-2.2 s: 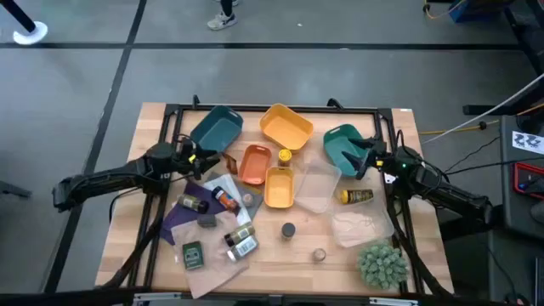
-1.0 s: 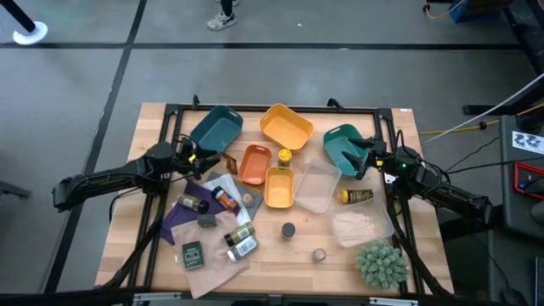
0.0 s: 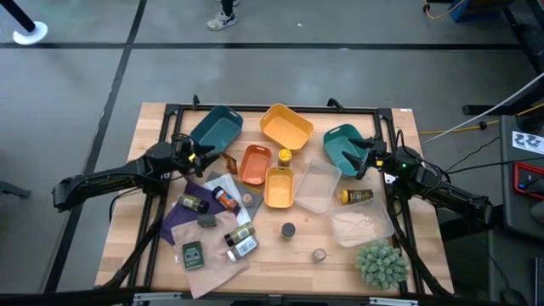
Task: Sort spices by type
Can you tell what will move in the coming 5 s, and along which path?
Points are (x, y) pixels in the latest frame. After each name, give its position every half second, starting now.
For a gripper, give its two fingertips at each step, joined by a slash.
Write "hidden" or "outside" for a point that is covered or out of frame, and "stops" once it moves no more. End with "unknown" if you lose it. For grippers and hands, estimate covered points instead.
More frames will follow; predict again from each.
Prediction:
brown spice packet: (230, 163) (230, 163) (230, 163) (230, 163) (230, 163) (230, 163) (234, 159) (235, 143) (228, 124) (226, 123) (225, 127)
robot's left gripper: (215, 149)/(220, 156) (213, 135)/(217, 146) (228, 143)/(231, 157) (231, 143)/(234, 157) (229, 147)/(231, 162) (231, 156)/(232, 169) (232, 162)/(232, 164) (237, 140)/(237, 141) (221, 119)/(221, 120) (222, 123)/(224, 126) (222, 110)/(228, 117)
robot's right gripper: (342, 152)/(348, 140) (343, 150)/(348, 139) (345, 147)/(350, 136) (344, 148)/(349, 137) (342, 151)/(348, 140) (342, 151)/(348, 140) (342, 151)/(348, 140) (342, 151)/(348, 140) (344, 150)/(348, 139) (340, 146)/(344, 135) (312, 145)/(314, 132)

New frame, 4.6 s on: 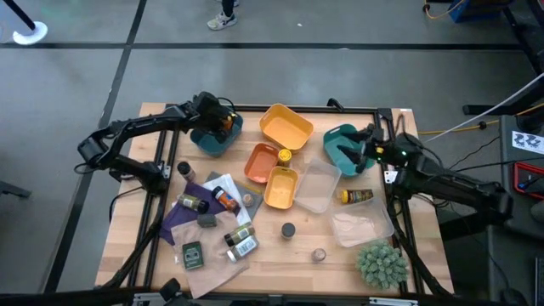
yellow-capped spice jar: (285, 159) (285, 159) (285, 159) (285, 159) (285, 159) (285, 156) (286, 152) (289, 140) (294, 127) stops
robot's left gripper: (222, 122)/(225, 126) (220, 109)/(227, 116) (215, 114)/(221, 121) (220, 119)/(226, 127) (222, 121)/(227, 129) (222, 121)/(227, 129) (222, 121)/(227, 129) (222, 121)/(227, 128) (222, 121)/(227, 128) (225, 124)/(229, 132) (226, 126)/(230, 135)
robot's right gripper: (336, 145)/(340, 133) (306, 147)/(307, 133) (284, 160)/(284, 145) (283, 162)/(284, 147) (284, 162)/(285, 147) (281, 166)/(282, 152) (281, 160)/(282, 149) (284, 142)/(286, 130) (291, 130)/(294, 120) stops

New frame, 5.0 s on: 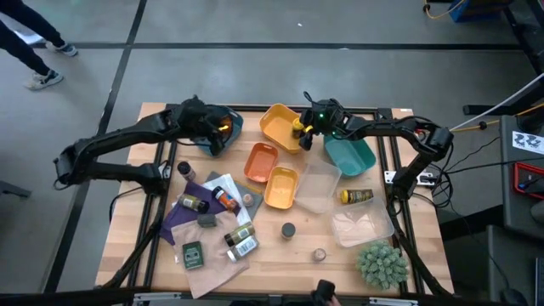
robot's left gripper: (226, 126)/(230, 135) (216, 133)/(220, 142) (208, 148)/(212, 156) (186, 162)/(192, 169) (184, 162)/(191, 170) (179, 163)/(188, 173) (175, 165)/(186, 175) (175, 165)/(186, 175) (175, 165)/(186, 175) (179, 167)/(186, 175) (184, 168)/(190, 175)
robot's right gripper: (294, 130)/(298, 120) (295, 128)/(300, 117) (294, 129)/(301, 115) (294, 129)/(301, 116) (294, 129)/(301, 116) (294, 129)/(301, 116) (294, 129)/(301, 116) (294, 129)/(301, 116) (294, 129)/(301, 116) (294, 129)/(301, 116) (295, 123)/(303, 109)

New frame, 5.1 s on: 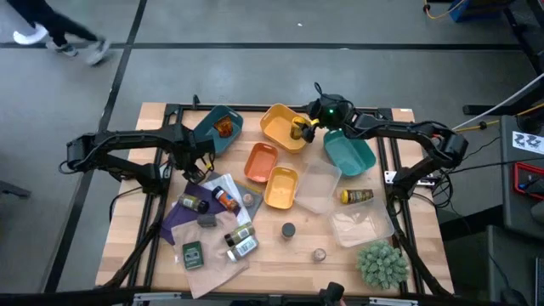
black-capped spice jar with purple label: (189, 172) hidden hidden hidden (232, 148) (266, 148) (286, 161) (296, 176) (300, 192) stops
robot's left gripper: (184, 168)/(190, 175) (192, 166)/(198, 174) (200, 162)/(208, 173) (202, 163)/(208, 170) (229, 144)/(234, 152) (259, 144)/(262, 153) (281, 153)/(282, 163) (302, 175)/(301, 186) (297, 186)/(296, 196) (297, 186)/(295, 197) (297, 189)/(295, 201)
robot's right gripper: (295, 121)/(303, 107) (291, 131)/(295, 116) (291, 131)/(295, 116) (295, 126)/(300, 109) (305, 133)/(308, 116) (305, 135)/(307, 119) (306, 136)/(308, 120) (310, 134)/(313, 118) (319, 143)/(322, 128) (320, 145)/(323, 130) (322, 149)/(325, 134)

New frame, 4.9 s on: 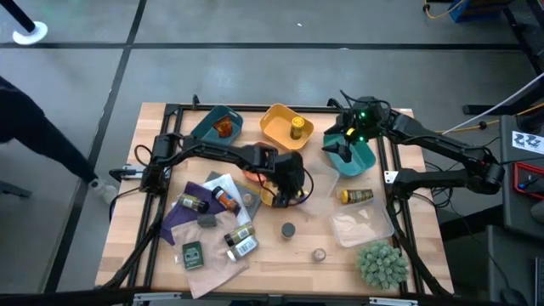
yellow-capped spice jar: (357, 196) (357, 196) (357, 196) (357, 196) (357, 196) (357, 196) (357, 196) (357, 196) (356, 196) (352, 191) (341, 178)
robot's left gripper: (297, 187)/(295, 199) (299, 189)/(296, 203) (300, 179)/(296, 193) (298, 165)/(295, 179) (298, 164)/(296, 179) (298, 164)/(296, 179) (298, 164)/(296, 179) (298, 164)/(296, 179) (298, 164)/(296, 179) (298, 164)/(296, 179) (294, 156)/(292, 171)
robot's right gripper: (322, 149)/(325, 134) (322, 149)/(325, 134) (332, 154)/(334, 139) (347, 183)/(347, 167) (353, 190)/(357, 174) (354, 196)/(358, 180) (352, 198)/(355, 182) (349, 199)/(352, 183) (349, 200)/(352, 185) (347, 198)/(349, 188) (338, 189)/(339, 177)

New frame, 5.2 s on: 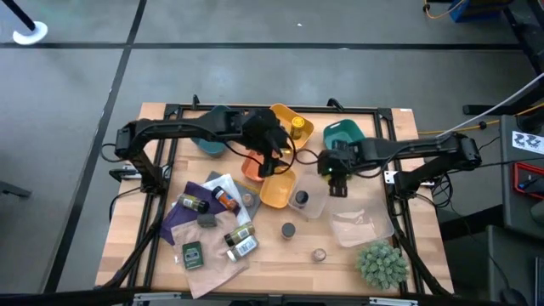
yellow-capped spice jar: (337, 173) (318, 157) (299, 140) (284, 127) (285, 130) (286, 132) (287, 134) (288, 135) (285, 134) stops
robot's left gripper: (290, 148)/(288, 164) (272, 130)/(273, 145) (265, 120)/(267, 134) (268, 119)/(272, 132) (267, 114)/(273, 126) (273, 115)/(279, 126) (277, 120)/(282, 132) (276, 117)/(282, 129) (274, 109)/(280, 122) (266, 128)/(271, 141) (255, 174)/(255, 188)
robot's right gripper: (327, 178)/(328, 166) (286, 148)/(288, 134) (285, 125)/(291, 113) (278, 127)/(284, 118) (279, 129)/(285, 120) (280, 133)/(286, 124) (280, 137)/(287, 126) (280, 137)/(287, 126) (280, 132)/(287, 121) (279, 127)/(286, 116) (289, 125)/(294, 113)

